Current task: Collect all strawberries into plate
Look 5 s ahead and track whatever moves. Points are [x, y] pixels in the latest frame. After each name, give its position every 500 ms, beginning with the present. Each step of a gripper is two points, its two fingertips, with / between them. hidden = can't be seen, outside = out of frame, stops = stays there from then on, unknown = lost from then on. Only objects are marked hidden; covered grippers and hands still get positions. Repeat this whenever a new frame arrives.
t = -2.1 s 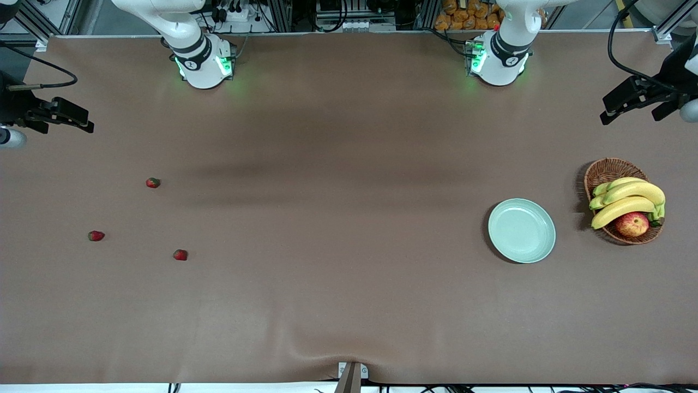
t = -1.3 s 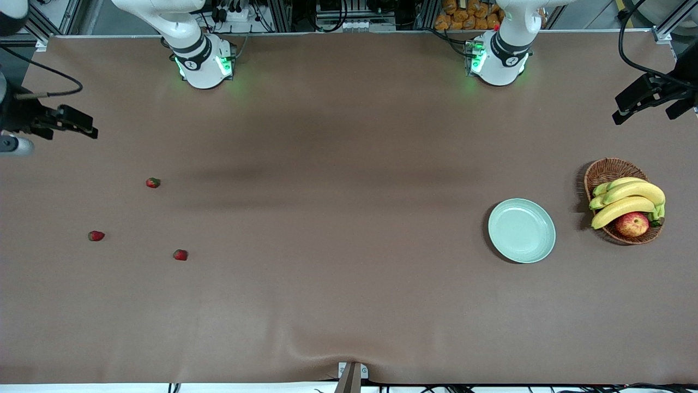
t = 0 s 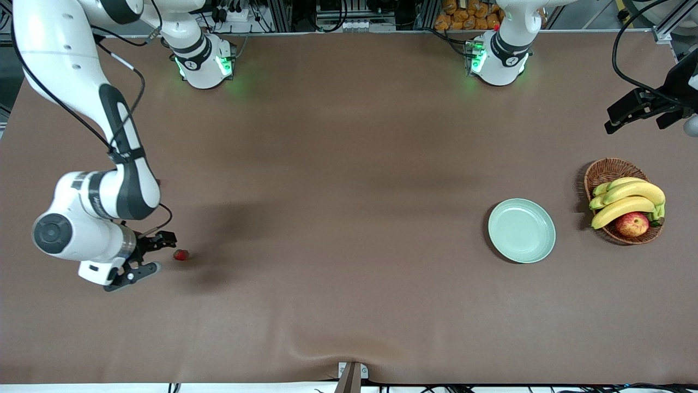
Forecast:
robot's left gripper: [608, 131]/[656, 125] [604, 134]/[652, 129] [581, 128]/[630, 127] [605, 130]/[653, 126] [597, 123]/[647, 124] [616, 124]/[665, 122] [601, 124]/[649, 124] [584, 135]/[629, 135] [550, 172]/[589, 166] [506, 213]/[540, 204] [489, 230]/[520, 218]
robot's right gripper: [142, 257]/[171, 244] [159, 263]/[184, 246] [164, 269]/[188, 249] [166, 264]/[190, 245] [177, 258]/[186, 251] [183, 256]/[191, 249] [220, 250]/[227, 243] [252, 243]/[259, 236] [303, 228]/[312, 223] [366, 195]/[376, 191] [386, 201]/[395, 196]

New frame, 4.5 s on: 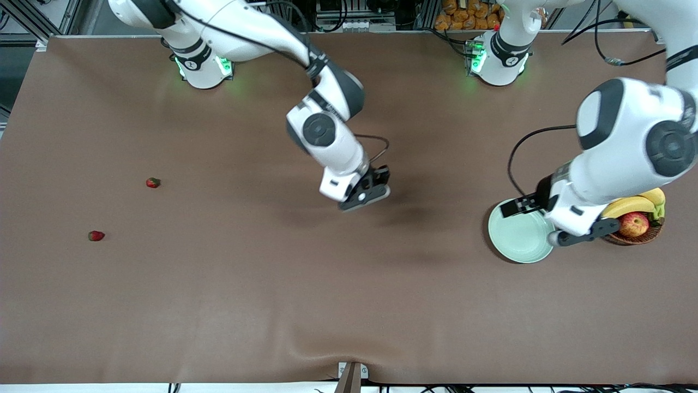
robot's left gripper: [503, 215]/[537, 205] [488, 231]/[520, 219] [478, 236]/[509, 223] [454, 237]/[480, 219] [414, 229]/[437, 210] [390, 212]/[417, 202] [391, 210]/[417, 206] [393, 211]/[413, 208] [393, 215]/[410, 212] [396, 217]/[406, 215] [442, 223]/[453, 220]
robot's right gripper: [370, 193]/[379, 189] [386, 202]/[395, 198] [385, 214]/[395, 208] [371, 228]/[398, 213] [329, 231]/[359, 219] [248, 228]/[283, 218] [171, 222]/[208, 220] [119, 196]/[154, 198] [126, 193]/[158, 195] [124, 193]/[153, 192] [127, 188]/[153, 187]

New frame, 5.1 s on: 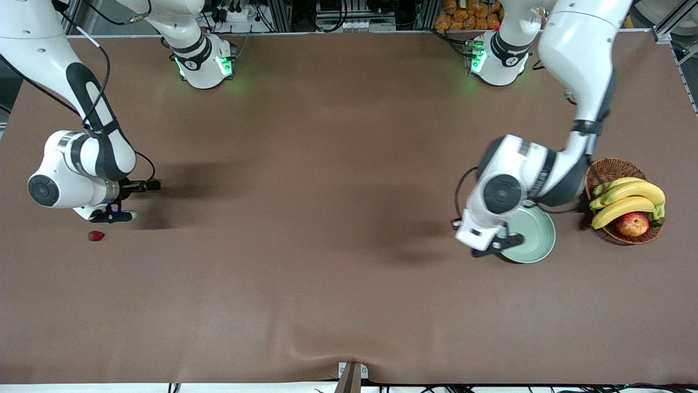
red strawberry: hidden hidden hidden hidden hidden [253, 217] [290, 219] [333, 221] [355, 223] stops
robot's left gripper: [467, 225]/[478, 221] [519, 226]/[530, 223] [518, 237]/[546, 230] [536, 251]/[571, 243] [534, 256]/[570, 248] [514, 254]/[550, 247] [481, 248]/[514, 237] [451, 241]/[482, 226] [435, 235]/[466, 221] [442, 236]/[474, 225] [450, 237]/[482, 227]
robot's right gripper: [131, 187]/[157, 185] [136, 183]/[161, 182] [144, 181]/[160, 180] [147, 181]/[157, 181] [179, 197]/[189, 195] [237, 216]/[246, 212] [321, 212]/[332, 209] [352, 220]/[362, 218] [344, 226]/[365, 221] [316, 242]/[343, 236] [215, 248]/[242, 238]

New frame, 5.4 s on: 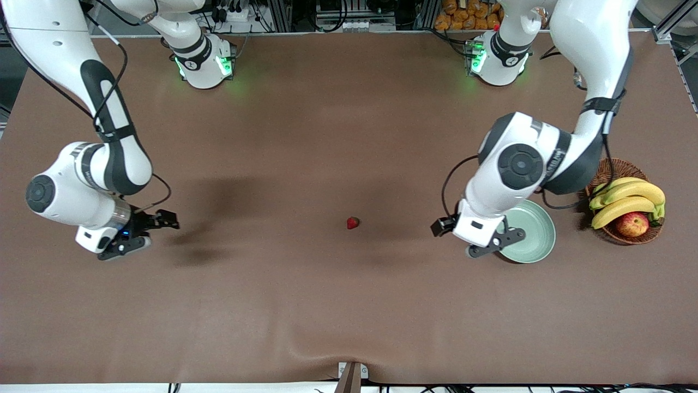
red strawberry: hidden [96, 236] [96, 236] [96, 236] [96, 236] [96, 237] [95, 239] [102, 243] [143, 258] [169, 262] hidden
robot's left gripper: [440, 233]/[471, 221] [380, 222]/[407, 207] [343, 229]/[369, 216] [340, 232]/[366, 224] [335, 225]/[356, 223] [341, 228]/[362, 228] [345, 229]/[362, 228] [348, 229]/[358, 229] [351, 234]/[360, 234] [392, 246]/[402, 245] [452, 245]/[461, 243]
robot's right gripper: [150, 236]/[177, 226] [97, 231]/[125, 216] [83, 239]/[106, 217] [77, 249]/[98, 225] [81, 250]/[100, 226] [85, 249]/[100, 228] [90, 244]/[98, 233] [95, 246]/[102, 237] [136, 265]/[142, 256] [185, 267]/[192, 258] [255, 249]/[264, 243]

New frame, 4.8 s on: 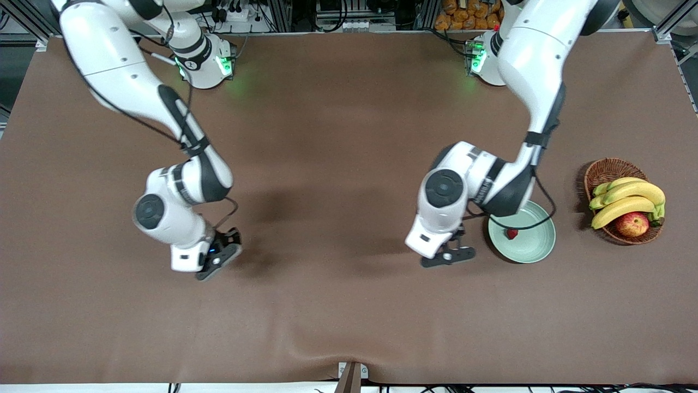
robot's left gripper: [432, 246]/[441, 244] [488, 241]/[497, 239] [511, 232]/[520, 230] [525, 227]/[534, 226] [516, 228]/[539, 225] [492, 234]/[522, 228] [408, 219]/[433, 203] [368, 213]/[387, 192] [360, 212]/[376, 190] [356, 211]/[369, 193] [359, 208]/[365, 200]
robot's right gripper: [230, 258]/[238, 251] [300, 229]/[309, 225] [340, 212]/[349, 210] [355, 206]/[365, 204] [347, 210]/[367, 207] [303, 225]/[333, 220] [218, 239]/[249, 230] [170, 224]/[205, 215] [125, 212]/[162, 203] [96, 191]/[135, 180] [66, 169]/[105, 161]

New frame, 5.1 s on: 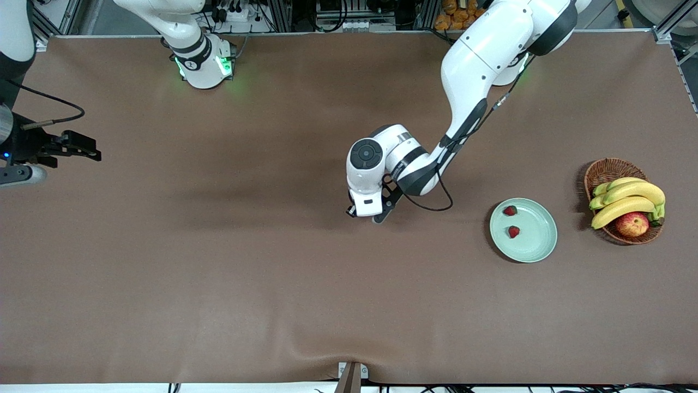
robot's left gripper: [360, 210]/[365, 203] [402, 237]/[408, 229] [472, 243]/[481, 237] [520, 241]/[528, 235] [537, 240]/[551, 231] [531, 259]/[557, 242] [555, 253]/[592, 240] [581, 216]/[620, 202] [600, 170]/[644, 161] [597, 142]/[641, 132] [624, 125]/[672, 122]
robot's right gripper: [60, 164]/[100, 158] [46, 147]/[88, 144] [47, 141]/[89, 140] [47, 141]/[89, 140] [53, 141]/[95, 140] [62, 140]/[105, 137] [63, 141]/[106, 134] [62, 142]/[106, 134] [61, 142]/[105, 135] [54, 142]/[97, 136] [45, 143]/[88, 138]

